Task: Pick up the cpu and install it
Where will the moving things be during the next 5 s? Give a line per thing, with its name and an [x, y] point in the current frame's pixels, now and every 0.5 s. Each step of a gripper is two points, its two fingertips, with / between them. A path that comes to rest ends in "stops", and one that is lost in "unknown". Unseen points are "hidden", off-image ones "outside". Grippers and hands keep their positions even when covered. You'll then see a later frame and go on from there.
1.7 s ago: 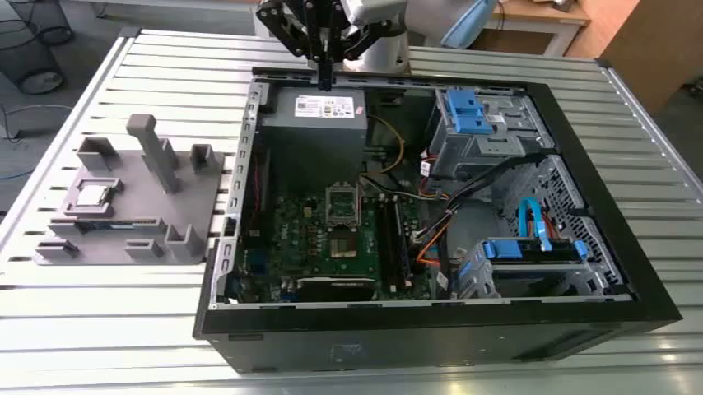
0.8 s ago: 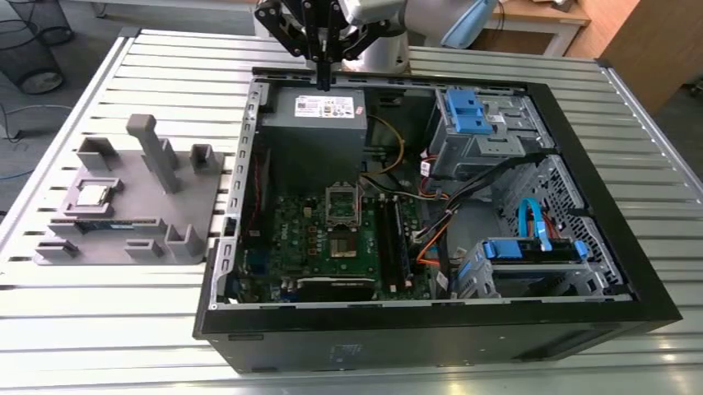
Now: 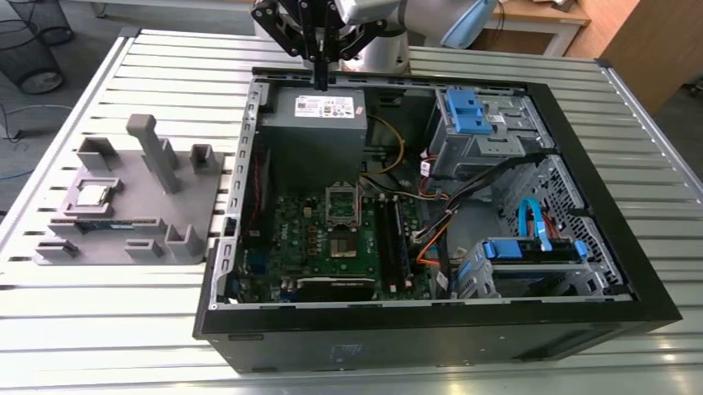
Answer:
gripper: [323, 87]/[322, 87] [321, 87]/[321, 87] [319, 87]/[318, 87] [317, 87]/[317, 87] [316, 87]/[315, 87] [314, 87]/[313, 87] [313, 87]/[312, 87] [311, 87]/[311, 87] stops

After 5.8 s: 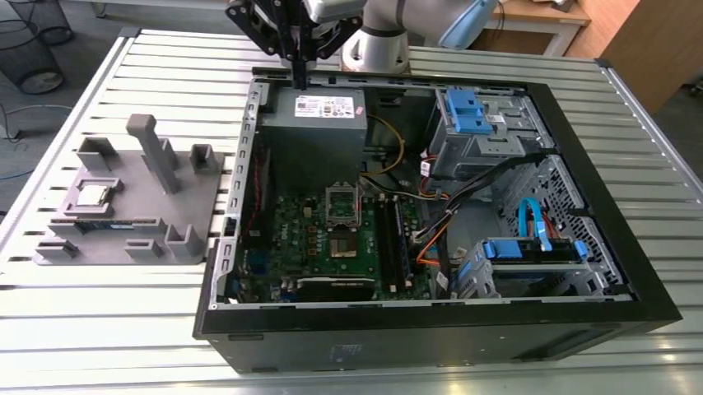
gripper: [303, 87]/[302, 87] [300, 87]/[300, 87] [299, 87]/[298, 87] [297, 87]/[297, 87] [296, 87]/[296, 87] [294, 87]/[294, 87] [291, 87]/[291, 87] [289, 87]/[288, 86] [285, 86]/[284, 86] [280, 86]/[279, 86] [272, 86]/[272, 86]

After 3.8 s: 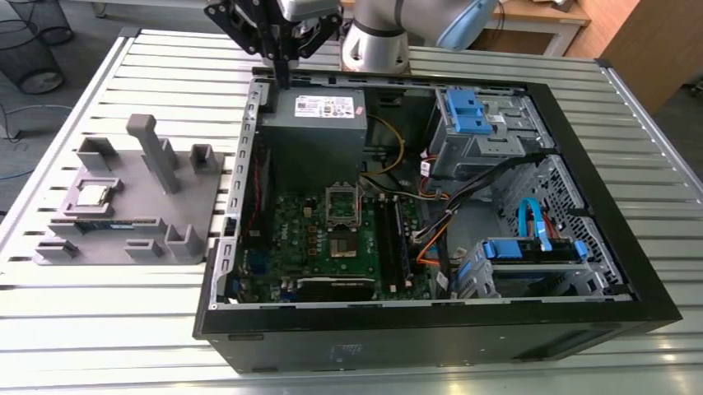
gripper: [286, 86]/[286, 86] [282, 86]/[281, 86] [275, 86]/[275, 86] [269, 86]/[269, 86] [267, 86]/[267, 86] [267, 86]/[267, 86] [266, 86]/[265, 86] [262, 86]/[261, 86] [256, 86]/[256, 86] [251, 86]/[250, 86] [246, 85]/[246, 85]

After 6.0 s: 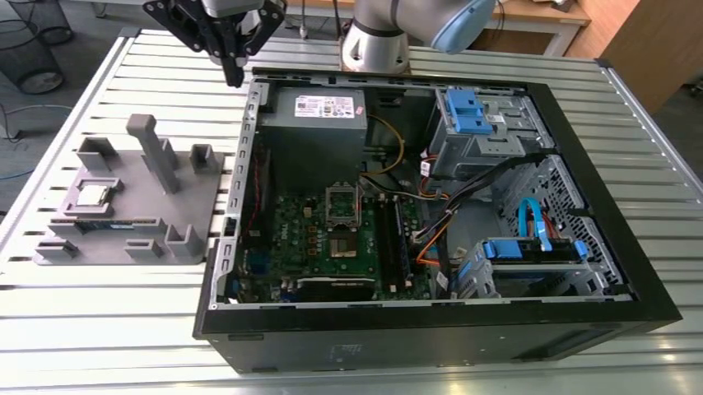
gripper: [239, 85]/[238, 85] [235, 85]/[235, 85] [232, 85]/[231, 85] [228, 85]/[228, 85] [225, 85]/[224, 85] [221, 85]/[221, 85] [219, 85]/[219, 85] [216, 85]/[216, 85] [216, 85]/[215, 85] [215, 85]/[214, 85] [210, 85]/[209, 85]

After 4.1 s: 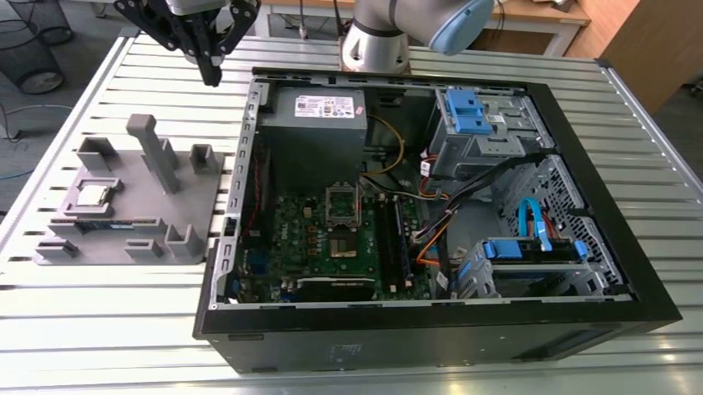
gripper: [216, 85]/[215, 85] [214, 85]/[213, 85] [208, 85]/[208, 85] [202, 86]/[202, 85] [195, 86]/[195, 86] [191, 86]/[190, 86] [189, 86]/[189, 86] stops

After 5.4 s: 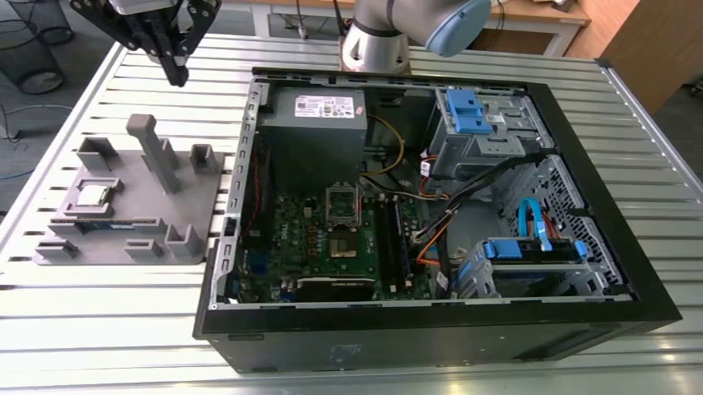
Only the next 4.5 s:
gripper: [183, 85]/[182, 85] [180, 85]/[180, 85] [176, 85]/[175, 85] [171, 86]/[170, 86] [165, 86]/[165, 86] [158, 86]/[158, 86] [150, 86]/[149, 86] [141, 86]/[140, 86] [132, 86]/[131, 86] [123, 86]/[122, 86]

